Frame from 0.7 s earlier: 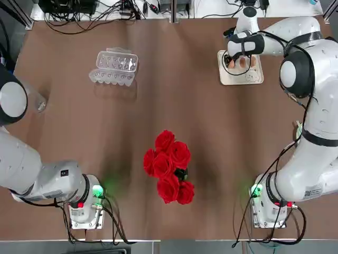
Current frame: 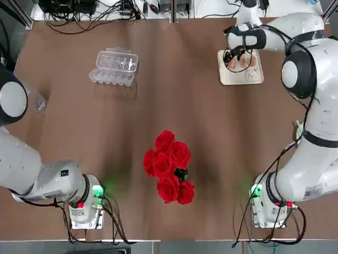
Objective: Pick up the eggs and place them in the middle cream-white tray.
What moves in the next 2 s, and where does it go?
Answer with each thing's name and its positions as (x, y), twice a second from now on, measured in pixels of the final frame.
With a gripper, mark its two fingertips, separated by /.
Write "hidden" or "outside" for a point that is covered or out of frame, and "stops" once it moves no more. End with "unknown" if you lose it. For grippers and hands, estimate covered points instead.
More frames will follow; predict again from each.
right gripper: (226, 65)/(238, 60) (242, 34)/(257, 29) outside outside outside

